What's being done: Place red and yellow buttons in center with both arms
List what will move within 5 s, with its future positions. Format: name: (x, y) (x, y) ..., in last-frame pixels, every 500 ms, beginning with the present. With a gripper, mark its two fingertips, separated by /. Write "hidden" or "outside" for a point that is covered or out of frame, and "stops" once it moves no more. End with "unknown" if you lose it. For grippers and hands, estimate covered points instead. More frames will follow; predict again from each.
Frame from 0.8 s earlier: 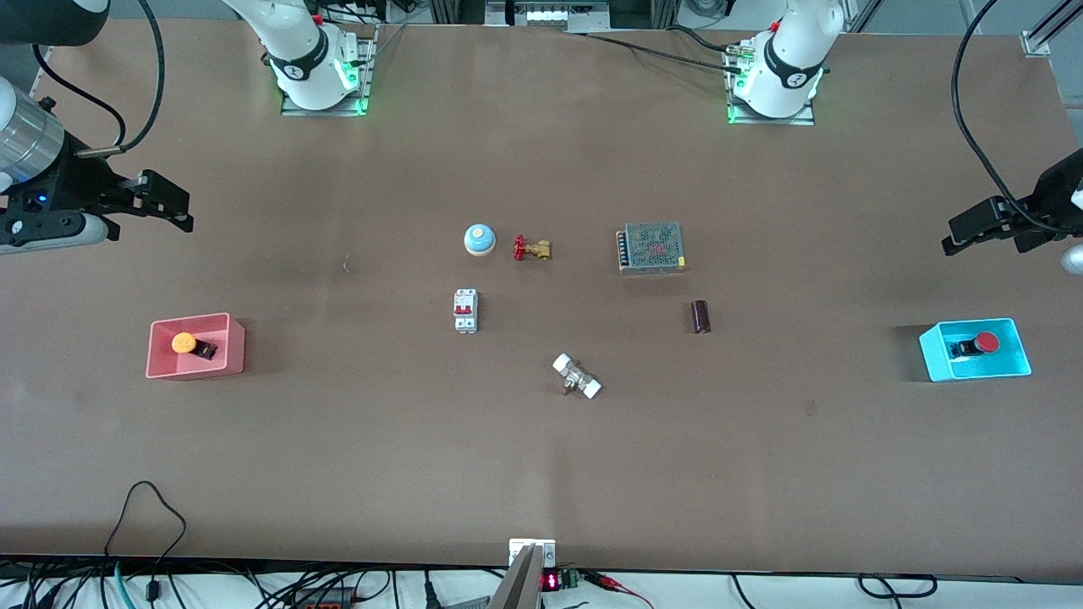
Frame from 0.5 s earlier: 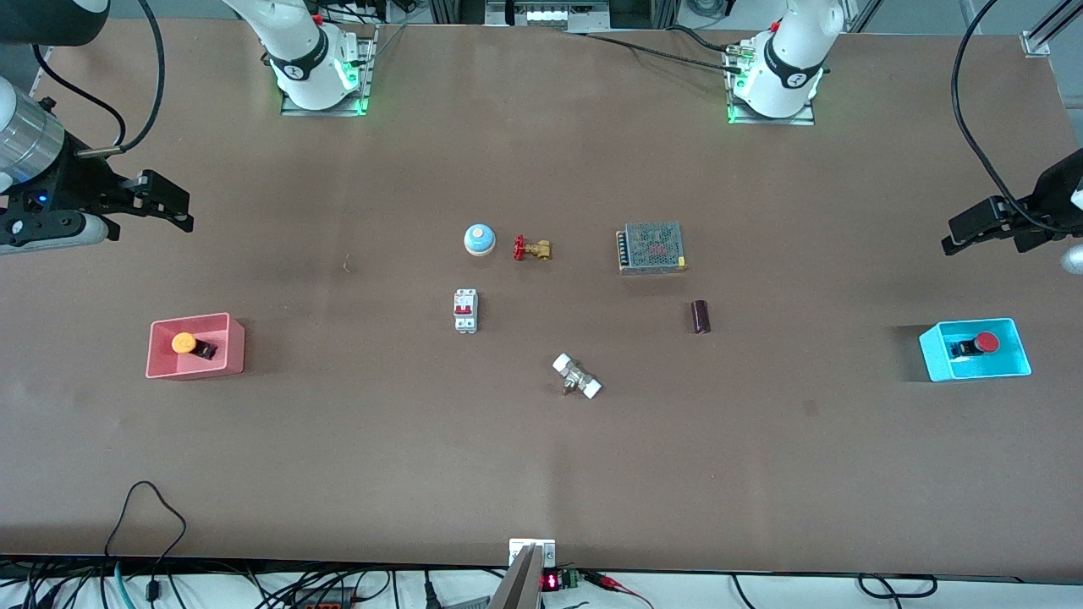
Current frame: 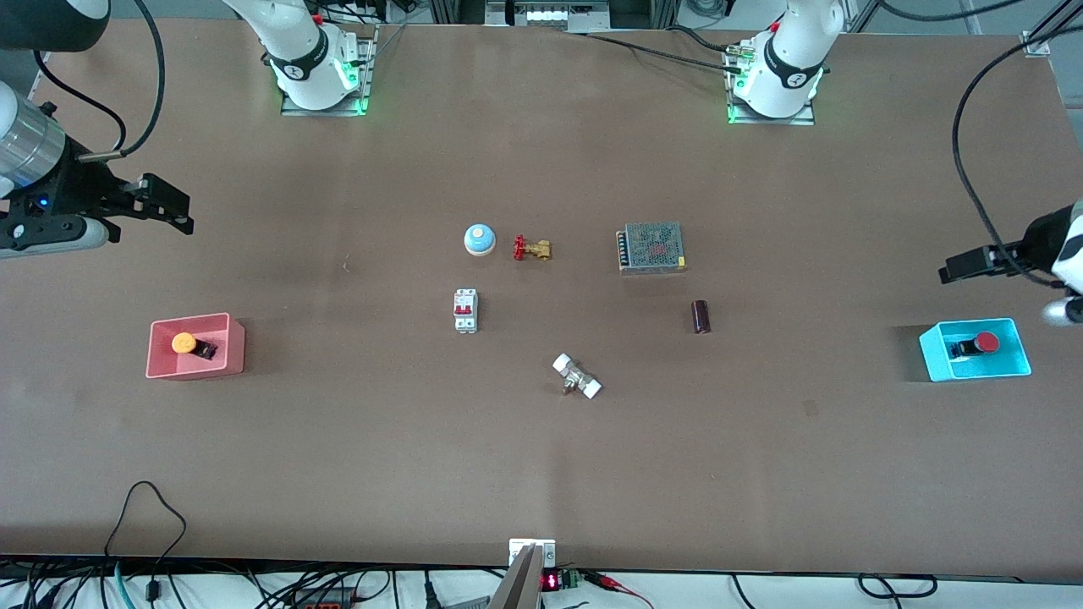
robot's left gripper: (942, 276)/(1002, 271) (931, 327)/(982, 318) (963, 371)/(1011, 362) (963, 365)/(1011, 358) (972, 355)/(1020, 353) (966, 352)/(1013, 352) (960, 347)/(1005, 349) (957, 341)/(1000, 343) (957, 340)/(984, 341) (959, 340)/(976, 341) (978, 330)/(996, 331)
robot's right gripper: (121, 237)/(187, 229) (153, 277)/(212, 271) (114, 318)/(169, 316) (128, 354)/(179, 349) (152, 359)/(201, 353) (165, 359)/(213, 351) (168, 355)/(215, 347) (167, 352)/(213, 343) (171, 348)/(216, 340) (184, 347)/(208, 341) (182, 350)/(202, 345)

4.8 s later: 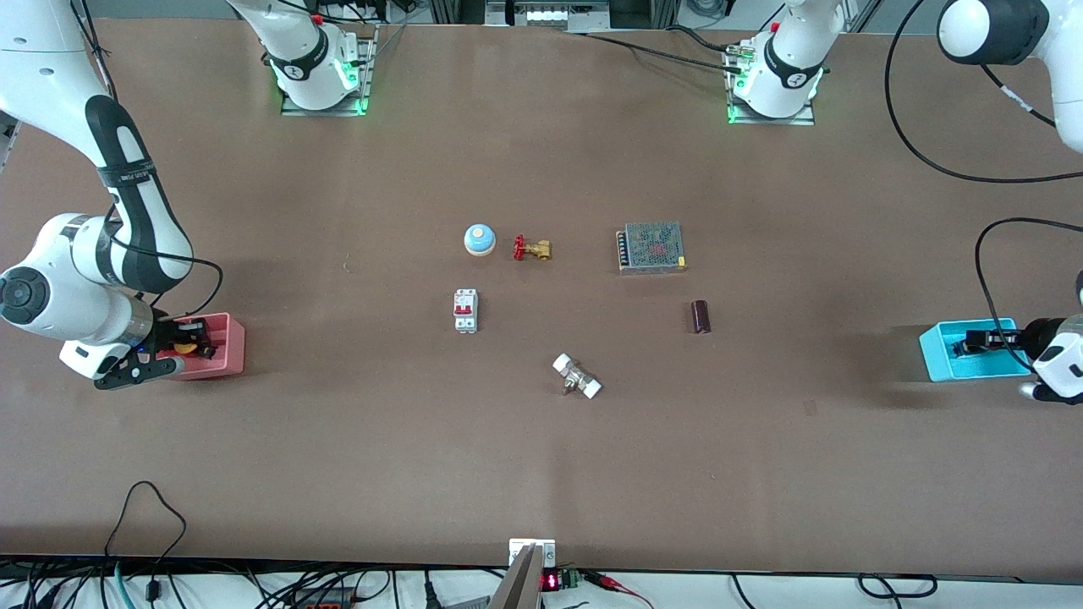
yellow push button: (193, 345) (241, 326) (289, 308) (355, 308) (372, 312) stops
red push button: (975, 343) (927, 331) (880, 318) (847, 315) (831, 311) stops
robot's left gripper: (967, 338)/(984, 339) (968, 309)/(987, 313) (876, 311)/(894, 316) (840, 306)/(857, 310) (823, 305)/(840, 308) (816, 305)/(832, 306) (815, 310)/(849, 310) (868, 327)/(919, 325) (918, 316)/(979, 311) (937, 305)/(999, 299) (947, 274)/(1011, 269)
robot's right gripper: (186, 347)/(206, 342) (155, 343)/(177, 338) (279, 312)/(300, 309) (347, 312)/(366, 309) (361, 314)/(380, 310) (354, 316)/(388, 310) (302, 326)/(351, 321) (154, 292)/(218, 294) (82, 232)/(147, 241) (95, 225)/(159, 232) (121, 218)/(186, 222)

